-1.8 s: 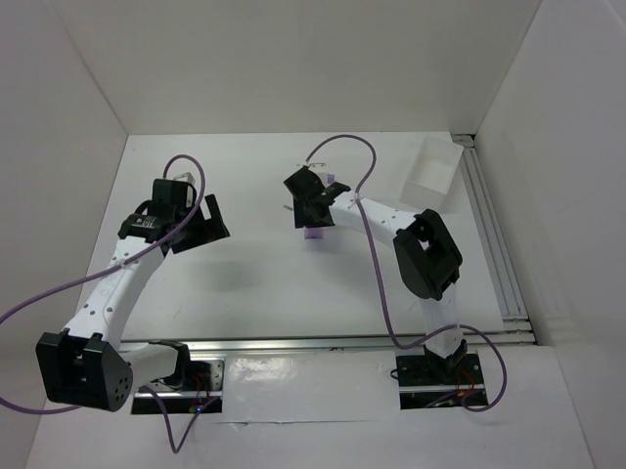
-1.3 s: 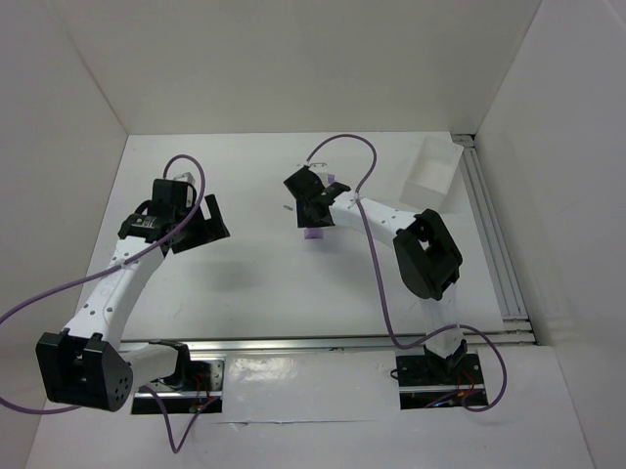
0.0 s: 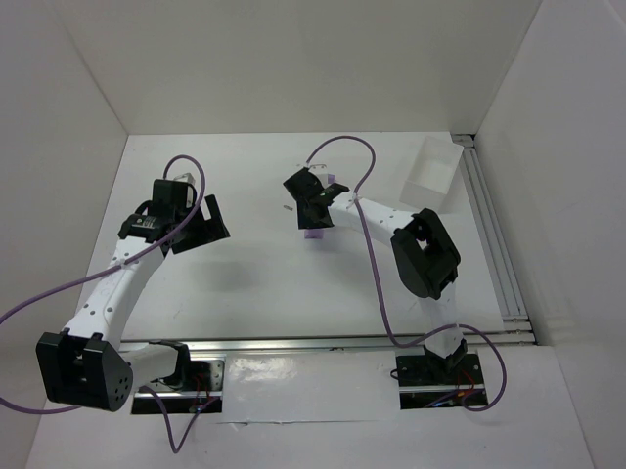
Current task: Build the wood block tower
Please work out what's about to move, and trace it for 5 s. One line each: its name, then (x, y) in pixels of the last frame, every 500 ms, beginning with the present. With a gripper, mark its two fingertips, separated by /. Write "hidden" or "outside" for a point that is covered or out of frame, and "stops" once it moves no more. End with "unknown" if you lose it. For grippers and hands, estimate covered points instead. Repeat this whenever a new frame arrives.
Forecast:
flat purple wood block: hidden hidden hidden (327, 213) (327, 213) (330, 217) (370, 238) (379, 242) (389, 244) (389, 244) hidden
robot's right gripper: (308, 224)/(320, 223) (301, 223)/(328, 221) (308, 194)/(330, 193) (327, 188)/(340, 189) (322, 203)/(333, 204) (328, 212)/(332, 212) (370, 233)/(374, 234) (378, 237)/(385, 239) (381, 234)/(400, 241) (386, 247)/(400, 250) (372, 231)/(382, 232)

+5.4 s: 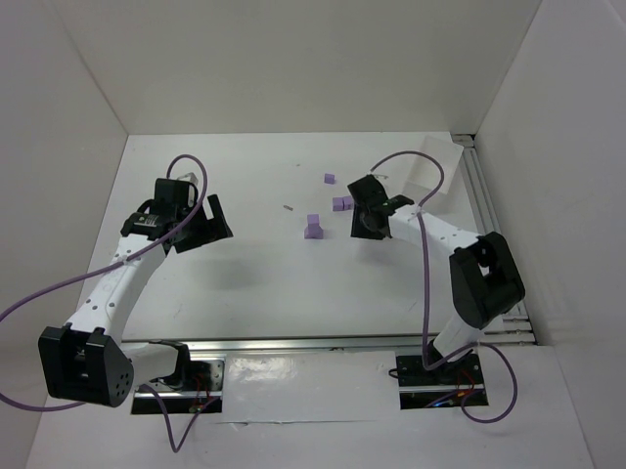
flat purple wood block: hidden (354, 253) (352, 251) (352, 251) (316, 218) stops
robot's right gripper: (358, 234)/(367, 235) (351, 254)/(361, 255) (346, 249)/(361, 250) (348, 249)/(358, 249) (312, 210)/(322, 210) (310, 215)/(321, 215) stops

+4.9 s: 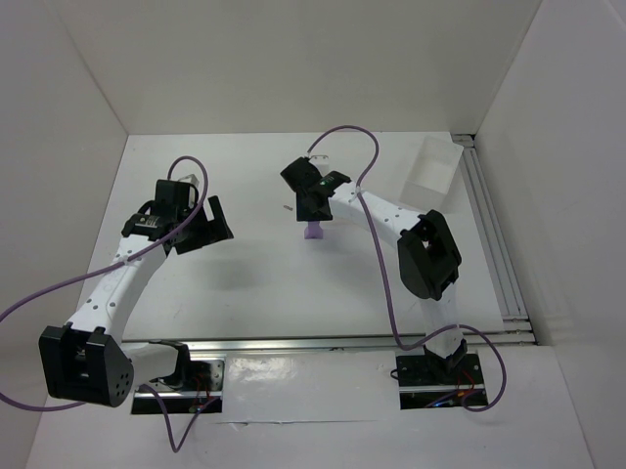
robot's left gripper: (202, 245)/(231, 235) (202, 245)/(232, 235) (202, 245)/(232, 235) (202, 246)/(232, 236) (197, 239)/(228, 229) (197, 234)/(228, 224) (197, 226)/(228, 217) (196, 227)/(227, 218) stops
robot's right gripper: (307, 217)/(321, 216) (307, 217)/(321, 217) (307, 217)/(321, 217) (303, 217)/(325, 216) (321, 171)/(345, 174) (341, 181)/(357, 184) (331, 195)/(347, 197) (327, 204)/(342, 205) (327, 203)/(339, 204) (330, 202)/(339, 202) (332, 190)/(341, 190)

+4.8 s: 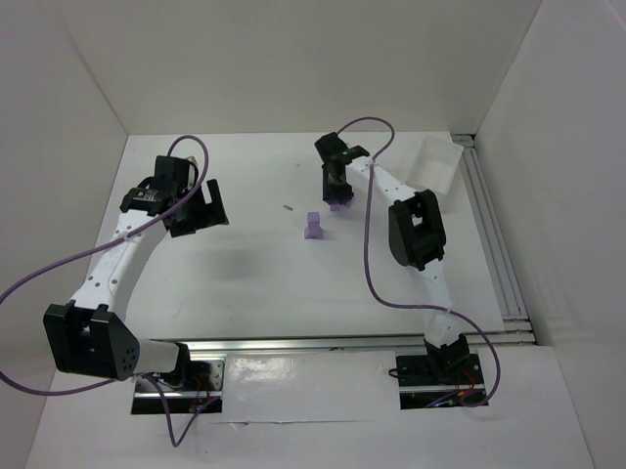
purple wood cube: (335, 205) (325, 188) (311, 200) (312, 209) (312, 212) stops
robot's right gripper: (331, 203)/(339, 203) (327, 175)/(337, 175) (306, 197)/(316, 196) (307, 206)/(316, 205) (306, 211)/(316, 210) stops

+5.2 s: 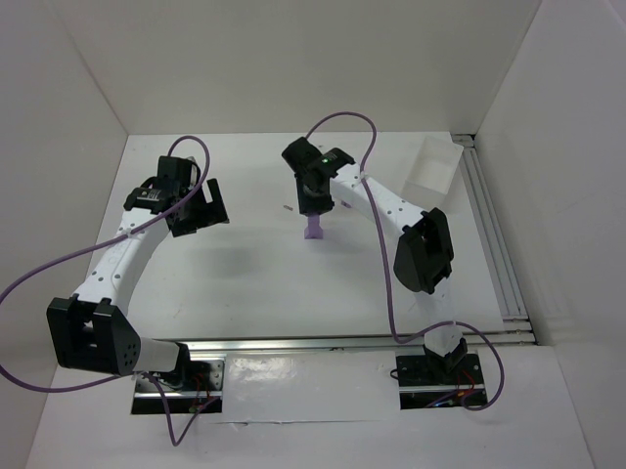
small purple wood block: hidden hidden hidden hidden (330, 179) (330, 179) (330, 179) (330, 179) (340, 174) (363, 223) (375, 267)
robot's right gripper: (308, 214)/(318, 213) (308, 213)/(318, 212) (308, 213)/(318, 212) (302, 217)/(324, 215) (301, 183)/(329, 182) (328, 167)/(350, 170) (316, 171)/(338, 174) (323, 177)/(338, 179) (329, 172)/(337, 173) (368, 212)/(378, 213) (368, 265)/(377, 267)

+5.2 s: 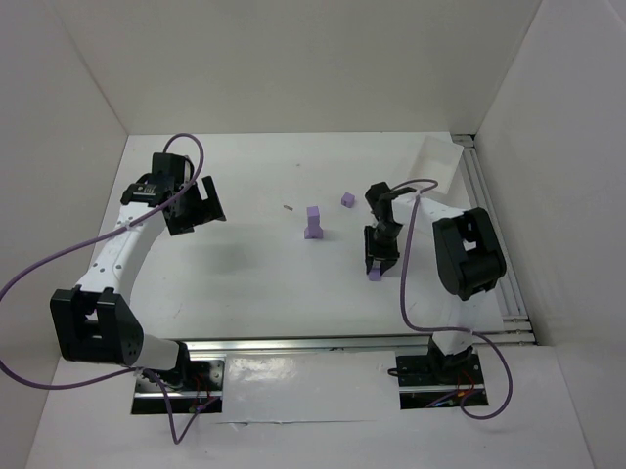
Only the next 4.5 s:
small purple wood block: (375, 275) (377, 267) (375, 266) (365, 241) (347, 202) (326, 209) (338, 235) (322, 235) (315, 231) (314, 231)
robot's right gripper: (369, 272)/(379, 273) (365, 263)/(385, 265) (367, 267)/(381, 268) (368, 256)/(378, 257) (339, 197)/(349, 197) (321, 206)/(331, 205) (333, 237)/(343, 236) (317, 237)/(327, 236) (310, 231)/(320, 230) (310, 231)/(320, 230)

